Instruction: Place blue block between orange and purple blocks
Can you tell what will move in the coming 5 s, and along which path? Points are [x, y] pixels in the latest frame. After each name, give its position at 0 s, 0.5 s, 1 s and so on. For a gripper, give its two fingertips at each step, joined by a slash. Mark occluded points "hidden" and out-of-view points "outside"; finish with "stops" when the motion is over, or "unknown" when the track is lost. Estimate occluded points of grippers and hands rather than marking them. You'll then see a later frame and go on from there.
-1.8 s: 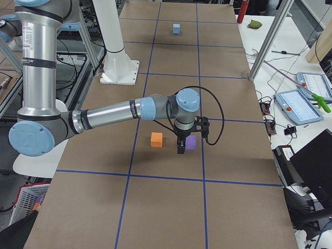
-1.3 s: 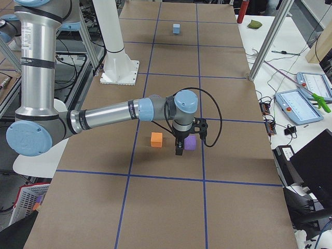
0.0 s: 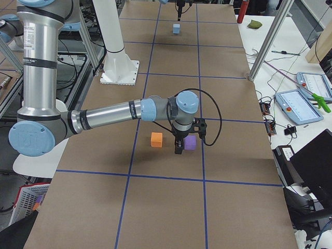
light blue block: [176, 29] [176, 29] [176, 29] [176, 29] [180, 36] [183, 48] [180, 73] [178, 81] [176, 87] stops
robot's left gripper: [178, 17]/[177, 22] [176, 21]/[175, 26] [176, 26]/[175, 31] [176, 28]/[175, 33] [179, 32]/[179, 36] [183, 49]/[183, 52] [181, 73]/[181, 77] [175, 86]/[175, 91] [179, 83]/[178, 91] [188, 63]/[188, 71] [194, 42]/[192, 48]
robot's right gripper: [177, 136]/[177, 152] [176, 136]/[177, 152] [176, 135]/[177, 151] [175, 135]/[176, 151] [177, 132]/[179, 148] [178, 128]/[180, 143] [177, 128]/[179, 143] [177, 127]/[179, 141] [177, 125]/[179, 139] [183, 106]/[183, 119] [180, 84]/[178, 95]

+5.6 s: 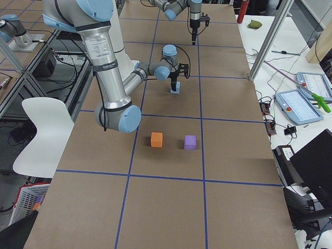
light blue block: [175, 88] [175, 88] [175, 88] [175, 88] [175, 88] [179, 96] [176, 113] [172, 130] [172, 138] [172, 140] [171, 141]
robot's right gripper: [175, 81]/[175, 91] [176, 82]/[175, 92] [176, 81]/[176, 91] [176, 83]/[175, 92] [176, 86]/[176, 92] [180, 94]/[179, 101] [176, 117]/[176, 125] [174, 127]/[173, 135] [174, 135]/[172, 144] [173, 138]/[172, 147] [173, 138]/[172, 147]

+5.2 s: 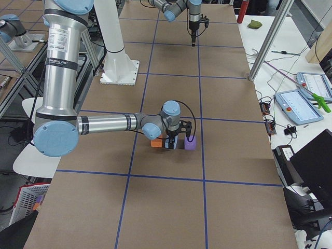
robot's left gripper: [192, 41]/[192, 47] [193, 39]/[193, 44] [198, 18]/[197, 24] outside/[197, 3] outside outside outside outside stops
robot's right gripper: [174, 136]/[172, 148] [176, 136]/[175, 149] [180, 133]/[178, 149] [192, 136]/[191, 153] [194, 140]/[194, 158] [192, 142]/[192, 160] [189, 144]/[188, 162] [185, 145]/[184, 163] [184, 144]/[184, 161] [178, 151]/[178, 168] [177, 150]/[177, 168]

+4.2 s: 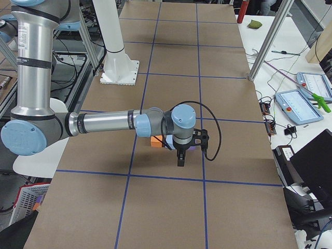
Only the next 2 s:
robot's right gripper: [181, 146]/[181, 163] [178, 151]/[178, 169] [176, 152]/[176, 170] [176, 154]/[176, 172] [178, 151]/[179, 167]

